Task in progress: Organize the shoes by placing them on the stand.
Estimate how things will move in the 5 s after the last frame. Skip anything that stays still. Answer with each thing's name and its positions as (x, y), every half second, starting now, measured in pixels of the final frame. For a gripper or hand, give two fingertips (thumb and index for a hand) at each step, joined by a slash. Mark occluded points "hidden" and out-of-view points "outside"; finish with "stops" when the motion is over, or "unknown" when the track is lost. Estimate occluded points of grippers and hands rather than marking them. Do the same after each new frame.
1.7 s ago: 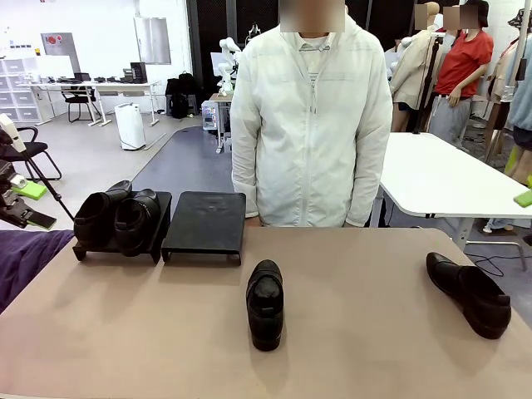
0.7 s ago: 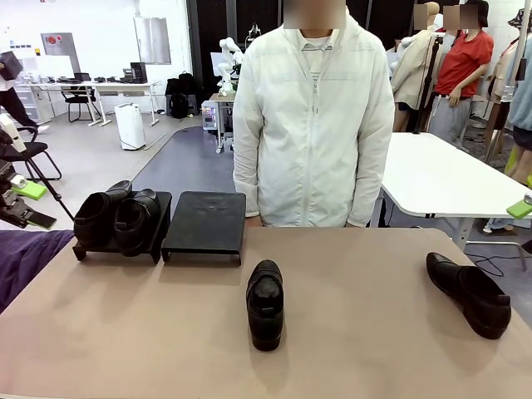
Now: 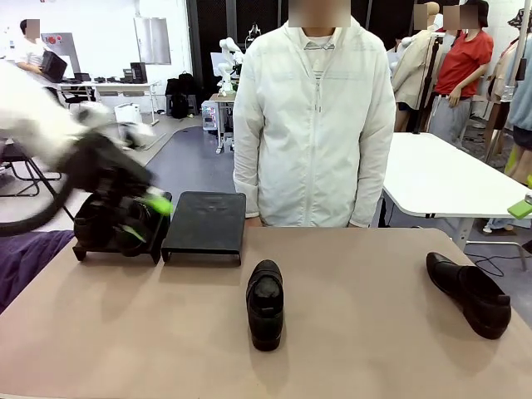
black leather shoe: (265, 304) (265, 304) (265, 304) (265, 304) (265, 304) (265, 304) (265, 304) (266, 304) (263, 280) (242, 254) (173, 248)
hand on the left: (262, 230)/(256, 239) outside outside outside outside outside outside outside outside outside (249, 226)/(243, 234)
hand on the right: (347, 235)/(352, 244) (356, 232)/(361, 239) (365, 228)/(371, 234) stops
robot's left gripper: (175, 215)/(155, 237) (309, 277)/(270, 283) (314, 277)/(274, 284) (324, 276)/(286, 282) (313, 292)/(275, 297) (308, 294)/(271, 299) (299, 300)/(279, 302) (286, 302)/(284, 302) (285, 296)/(283, 296) (262, 244)/(260, 244) (178, 245)/(176, 245)

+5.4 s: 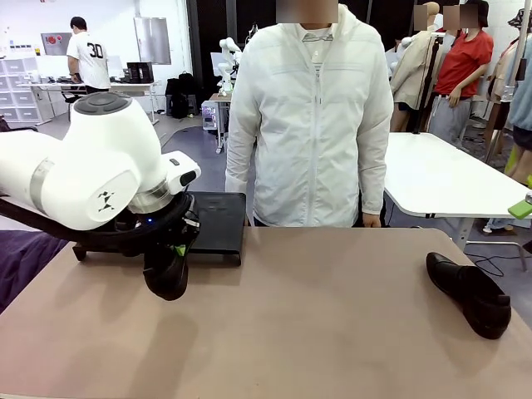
black leather shoe: (172, 254) (177, 226) (183, 199) (195, 198) (192, 208) (186, 214) stops
robot's left gripper: (181, 250)/(180, 250) (185, 248)/(183, 248) (182, 198)/(181, 198) (200, 198)/(199, 197) (198, 201)/(197, 201) (192, 208)/(191, 207) (200, 204)/(187, 202) (212, 182)/(182, 176) (177, 192)/(133, 186) (147, 231)/(106, 251) (137, 233)/(111, 256)

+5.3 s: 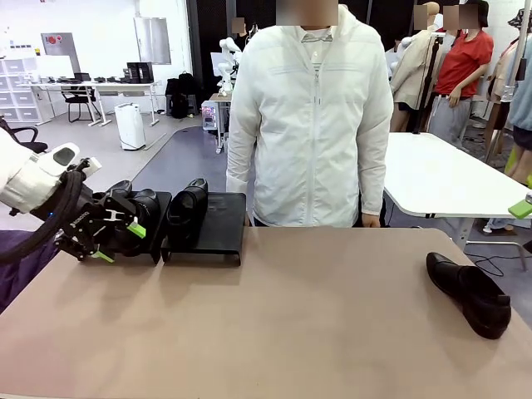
robot's right gripper: (527, 251)/(512, 215) (527, 251)/(512, 215) (509, 260)/(479, 238) (495, 249)/(457, 248) (488, 251)/(451, 249) (474, 261)/(439, 259) (470, 266)/(436, 264) (477, 266)/(440, 264) (481, 285)/(443, 283) (474, 288)/(438, 287) (461, 289)/(442, 288)

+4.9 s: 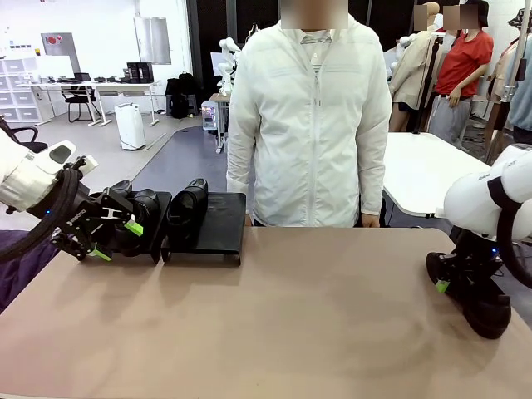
black leather shoe: (471, 294) (469, 294) (477, 279) (486, 270) (490, 272) (410, 291) (331, 301) (312, 306) stops
robot's right gripper: (463, 289)/(440, 288) (455, 289)/(451, 289) (459, 276)/(458, 276) (485, 249)/(483, 248) (486, 256)/(484, 255) (398, 275)/(396, 274) (298, 288)/(297, 288) (302, 296)/(297, 296) (314, 283)/(289, 280) (426, 267)/(383, 256) outside/(514, 243)

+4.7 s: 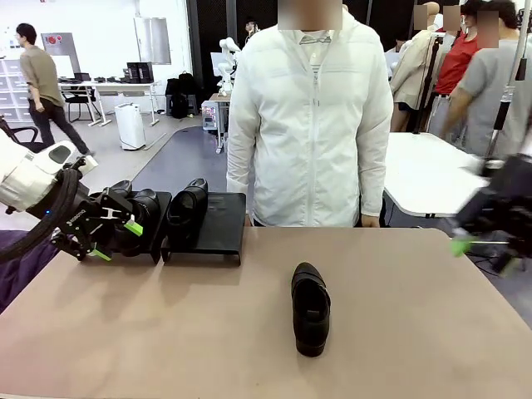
black leather shoe: (311, 309) (311, 309) (311, 309) (311, 309) (311, 309) (311, 309) (311, 309) (311, 309) (311, 309) (313, 308) (304, 260)
robot's left gripper: (139, 232)/(111, 254) (139, 232)/(111, 254) (139, 232)/(111, 254) (139, 232)/(111, 254) (242, 270)/(205, 281) (301, 280)/(265, 284) (307, 290)/(271, 293) (306, 303)/(272, 306) (305, 305)/(287, 307) (300, 304)/(298, 304) (291, 267)/(290, 267)
robot's right gripper: (492, 273)/(452, 254) outside/(515, 242) outside/(504, 245) stops

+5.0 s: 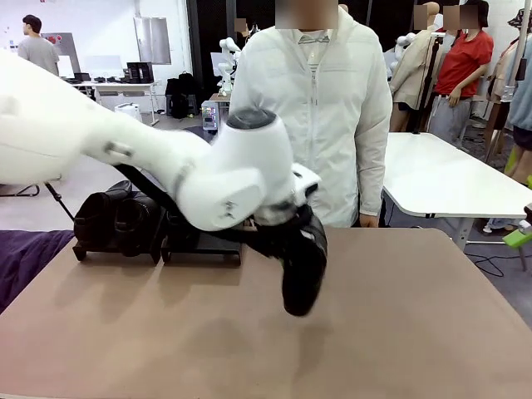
black leather shoe: (304, 260) (219, 208) (212, 213) (212, 199) (218, 187) (221, 191) (222, 204) (222, 216) stops
robot's left gripper: (291, 267)/(290, 267) (200, 215)/(198, 215) (188, 220)/(187, 220) (193, 216)/(191, 216) (199, 180)/(198, 180) (214, 197)/(213, 197) (212, 204)/(211, 204) (214, 202)/(207, 203) (225, 194)/(202, 196) (232, 179)/(201, 181) (257, 180)/(229, 184)

